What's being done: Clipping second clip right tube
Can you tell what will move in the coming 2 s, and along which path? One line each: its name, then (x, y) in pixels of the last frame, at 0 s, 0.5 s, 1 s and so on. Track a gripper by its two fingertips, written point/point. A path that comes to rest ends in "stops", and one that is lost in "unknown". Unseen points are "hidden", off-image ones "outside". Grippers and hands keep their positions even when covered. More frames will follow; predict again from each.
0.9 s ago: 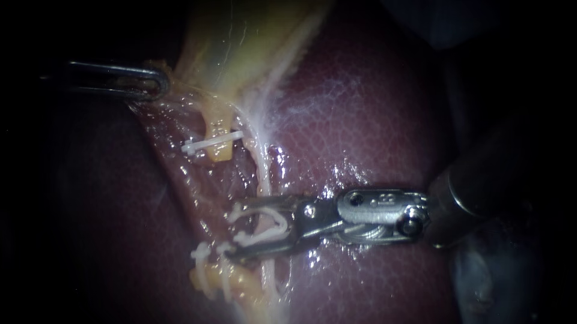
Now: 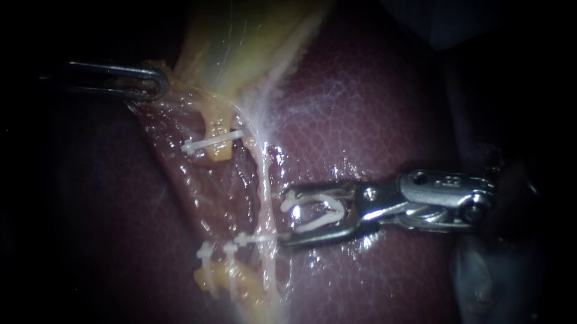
white surgical clip: (313, 212) (289, 215) (263, 222) (261, 230) (261, 230)
right gripper: (283, 191)/(279, 240) (264, 199)/(256, 240) (237, 209)/(232, 242) (229, 220)/(225, 254) (227, 229)/(225, 244)

